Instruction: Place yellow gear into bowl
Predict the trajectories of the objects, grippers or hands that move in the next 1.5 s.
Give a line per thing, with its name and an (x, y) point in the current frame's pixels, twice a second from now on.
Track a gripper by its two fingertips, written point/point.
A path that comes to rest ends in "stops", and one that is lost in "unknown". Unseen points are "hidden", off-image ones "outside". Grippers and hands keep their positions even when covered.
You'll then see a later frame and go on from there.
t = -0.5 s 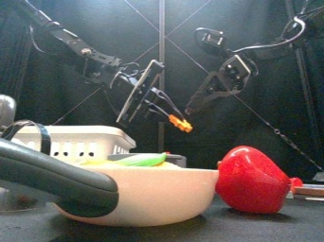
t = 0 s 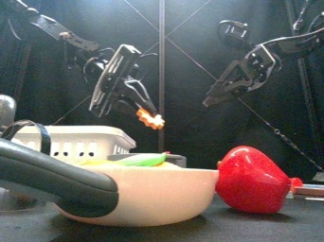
yellow-orange gear: (150, 119) (139, 135) (141, 144) (142, 150)
left gripper: (156, 116)/(150, 120) (145, 132)/(140, 136) (147, 131)/(141, 137) (148, 130)/(141, 138)

